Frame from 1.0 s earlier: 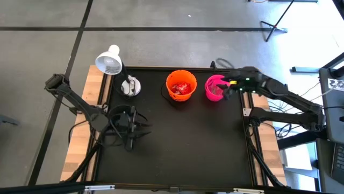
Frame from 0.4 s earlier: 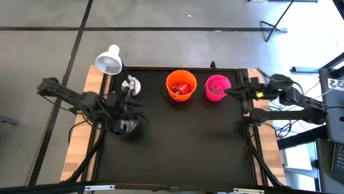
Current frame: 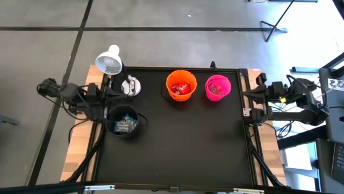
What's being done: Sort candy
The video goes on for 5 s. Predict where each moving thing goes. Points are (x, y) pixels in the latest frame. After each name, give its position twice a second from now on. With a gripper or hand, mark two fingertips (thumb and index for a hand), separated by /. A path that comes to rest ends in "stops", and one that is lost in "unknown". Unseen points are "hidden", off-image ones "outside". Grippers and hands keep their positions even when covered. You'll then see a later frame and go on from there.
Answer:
left gripper: (127, 97)/(128, 95) (137, 102)/(138, 101) (136, 104)/(137, 103) (133, 104)/(133, 103) (129, 103)/(130, 102) stops
right gripper: (242, 93)/(242, 94) (249, 97)/(249, 99) (239, 103)/(239, 104) (225, 109)/(225, 110) (220, 107)/(220, 109) (219, 106)/(219, 107) (218, 108)/(218, 109) stops
gloved human hand: outside outside outside outside outside outside outside (39, 119)/(42, 123) (40, 92)/(42, 96) (48, 51)/(50, 56) (55, 22)/(58, 27)

